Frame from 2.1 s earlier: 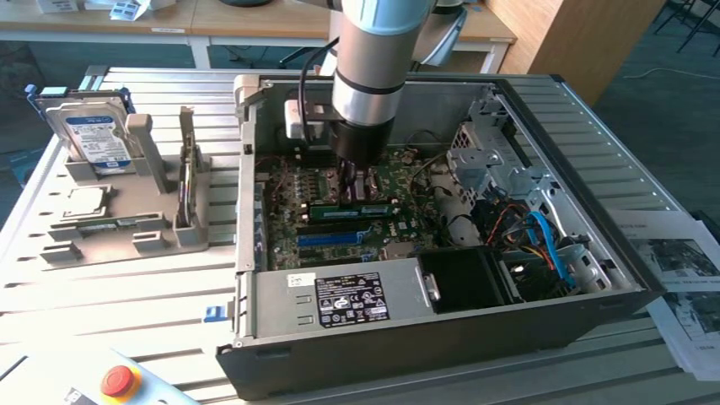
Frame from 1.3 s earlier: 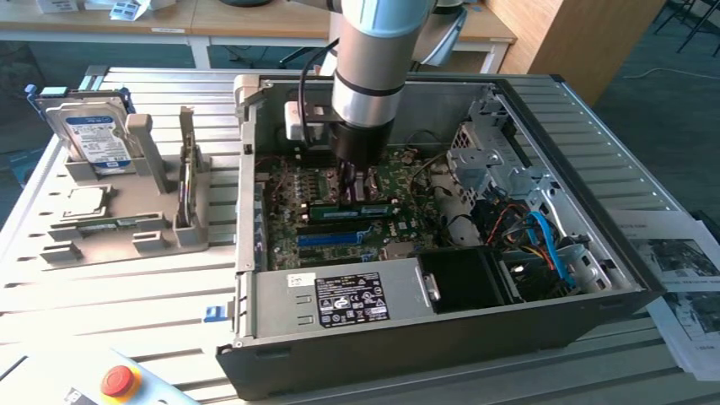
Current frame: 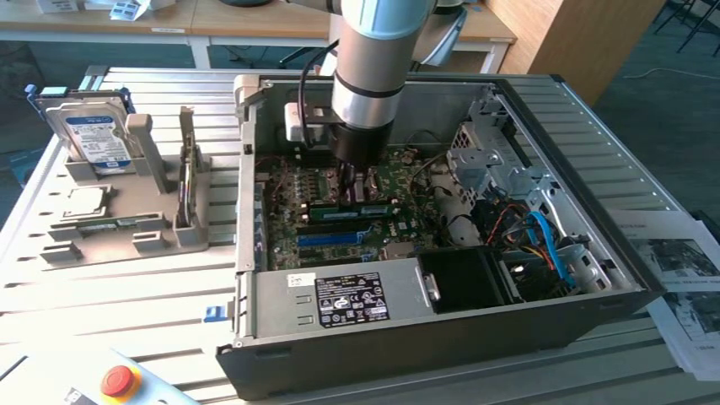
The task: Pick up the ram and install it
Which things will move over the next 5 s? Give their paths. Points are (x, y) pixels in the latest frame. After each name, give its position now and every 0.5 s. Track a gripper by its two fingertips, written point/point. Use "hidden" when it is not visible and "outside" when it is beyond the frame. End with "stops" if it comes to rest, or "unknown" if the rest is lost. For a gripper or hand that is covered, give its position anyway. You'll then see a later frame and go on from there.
gripper: (344, 208)/(344, 208) (344, 208)/(344, 208) (344, 209)/(344, 209) (344, 209)/(344, 209) (344, 209)/(344, 209) (345, 207)/(345, 207) (346, 204)/(346, 205) (347, 201)/(347, 201) (348, 196)/(348, 196) (349, 192)/(349, 192) (350, 187)/(350, 187)

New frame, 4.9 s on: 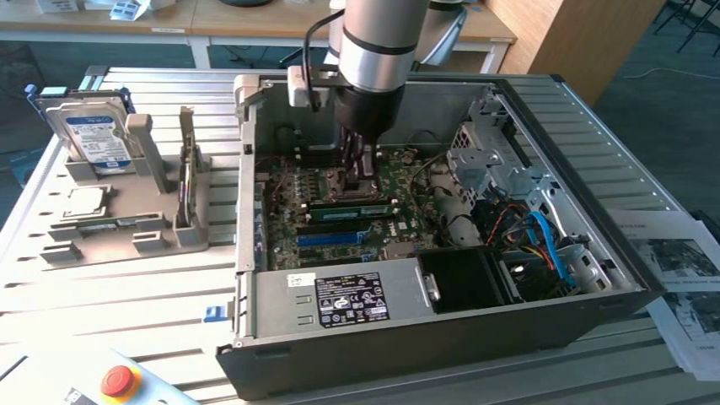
gripper: (349, 188)/(349, 188) (351, 183)/(351, 183) (352, 177)/(352, 177) (353, 171)/(353, 171) (354, 166)/(354, 166) (355, 159)/(355, 160) (357, 153)/(357, 153) (358, 148)/(358, 148) stops

